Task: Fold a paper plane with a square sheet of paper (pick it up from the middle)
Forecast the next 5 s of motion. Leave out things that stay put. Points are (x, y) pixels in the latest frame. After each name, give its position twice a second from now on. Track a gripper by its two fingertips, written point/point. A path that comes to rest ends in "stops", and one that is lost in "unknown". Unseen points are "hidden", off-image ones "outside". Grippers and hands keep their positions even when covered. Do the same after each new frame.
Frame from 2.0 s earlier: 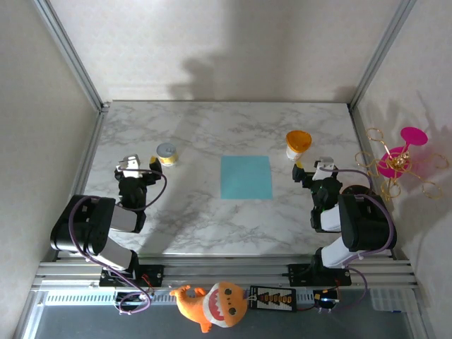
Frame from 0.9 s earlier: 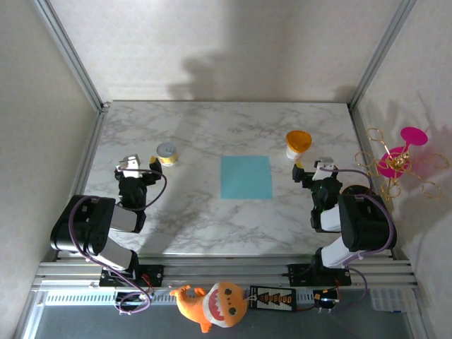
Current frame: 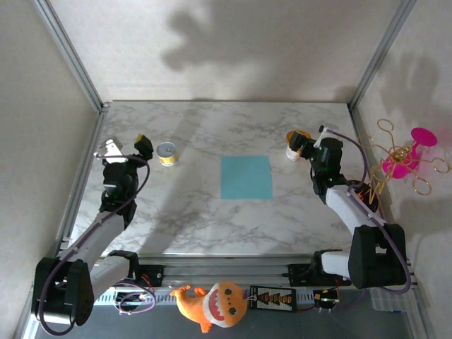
teal paper sheet: (246, 177) (246, 177) (246, 177) (243, 178) (230, 184) (220, 189) (219, 190) (215, 195) (211, 201) (211, 201) (214, 198)
robot's left gripper: (118, 146)/(140, 136) (147, 150)/(166, 142) (156, 152)/(175, 144) (164, 156)/(183, 148) (168, 160)/(187, 150) (188, 170)/(211, 163) (208, 182)/(231, 180) (204, 191)/(226, 194) (205, 187)/(229, 191) (203, 195)/(225, 199) (205, 195)/(218, 196)
robot's right gripper: (297, 134)/(320, 141) (265, 162)/(285, 170) (250, 166)/(272, 173) (242, 174)/(263, 179) (221, 184)/(241, 191) (248, 159)/(267, 170) (257, 161)/(277, 169) stops

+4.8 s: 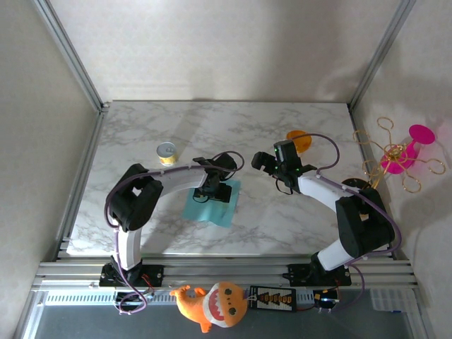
teal paper sheet: (211, 201) (218, 194) (224, 186) (219, 190) stops
robot's left gripper: (204, 195)/(223, 198) (212, 189)/(218, 189) (221, 183)/(226, 181) (212, 187)/(216, 186) (210, 188)/(213, 187) (210, 188)/(215, 188) (199, 195)/(210, 192) stops
robot's right gripper: (257, 161)/(277, 170) (256, 161)/(275, 170) (249, 163)/(265, 170) (244, 173)/(254, 177) (228, 182)/(230, 182) (223, 186)/(224, 186) (223, 186)/(224, 186) (221, 183)/(225, 184) (231, 175)/(236, 176) (230, 175)/(234, 177) (223, 182)/(227, 184)

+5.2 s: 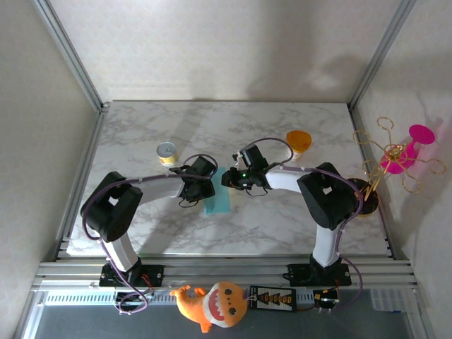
robot's left gripper: (198, 197)/(209, 193) (198, 197)/(209, 193) (199, 195)/(210, 191) (213, 176)/(218, 174) (217, 187)/(218, 186) (211, 190)/(213, 189) (196, 187)/(198, 186) (210, 197)/(211, 196) (200, 195)/(202, 195) (209, 193)/(210, 193) (199, 191)/(201, 190)
robot's right gripper: (222, 183)/(225, 184) (222, 187)/(225, 188) (224, 189)/(226, 189) stops

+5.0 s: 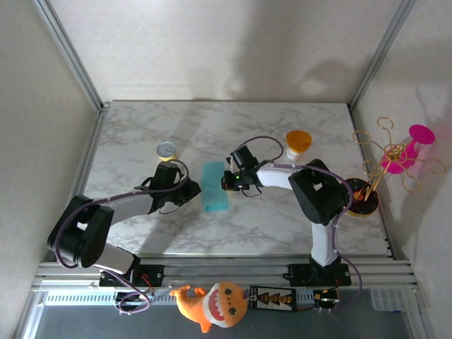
robot's left gripper: (199, 191)/(200, 190) (210, 200)/(211, 199) (199, 212)/(200, 211) (208, 205)/(209, 205) (197, 208)/(198, 208) (211, 181)/(212, 180) (201, 181)/(202, 180) (201, 173)/(203, 172) (204, 175)/(205, 174) (195, 171)/(196, 170) (205, 169)/(206, 169)

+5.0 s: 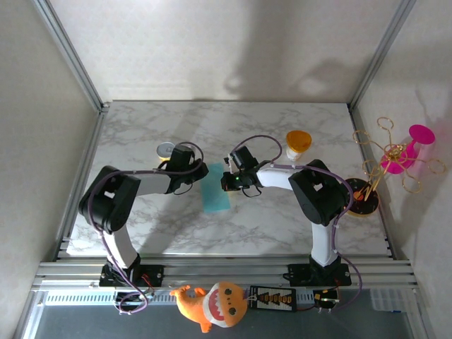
teal paper sheet: (213, 188) (214, 188) (217, 187) (219, 185) (222, 184) stops
robot's left gripper: (205, 169)/(206, 169) (201, 168)/(202, 167) (192, 162)/(194, 161) (188, 162)/(194, 159) (202, 179)/(206, 176) (218, 180)/(220, 179) (218, 178)/(219, 178) (214, 182)/(215, 181) stops
robot's right gripper: (226, 190)/(227, 190) (227, 190)/(227, 190) (227, 189)/(227, 189) (233, 179)/(237, 180) (225, 180)/(227, 180) (225, 174)/(227, 175) (237, 172)/(243, 174) (239, 190)/(246, 194) (234, 192)/(240, 196) (233, 194)/(238, 199) (231, 192)/(234, 194)

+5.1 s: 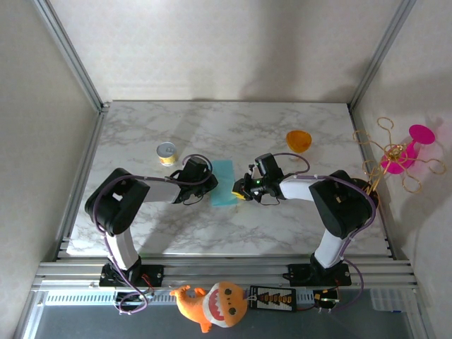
robot's left gripper: (214, 182)/(215, 181) (219, 171)/(221, 169) (219, 180)/(221, 179) (219, 180)/(221, 179) (219, 180)/(221, 179) (220, 180)/(221, 179) (218, 177)/(222, 175) (215, 185)/(218, 183) (220, 182)/(222, 181) (222, 181)/(224, 180) (223, 176)/(226, 175)
robot's right gripper: (232, 192)/(234, 193) (238, 199)/(238, 199) (241, 198)/(241, 198) (240, 201)/(243, 202) (243, 201)/(243, 201) (233, 197)/(234, 197) (234, 197)/(234, 197) (237, 199)/(238, 200) (238, 200)/(238, 200) (232, 189)/(232, 190) (232, 190)/(232, 190)

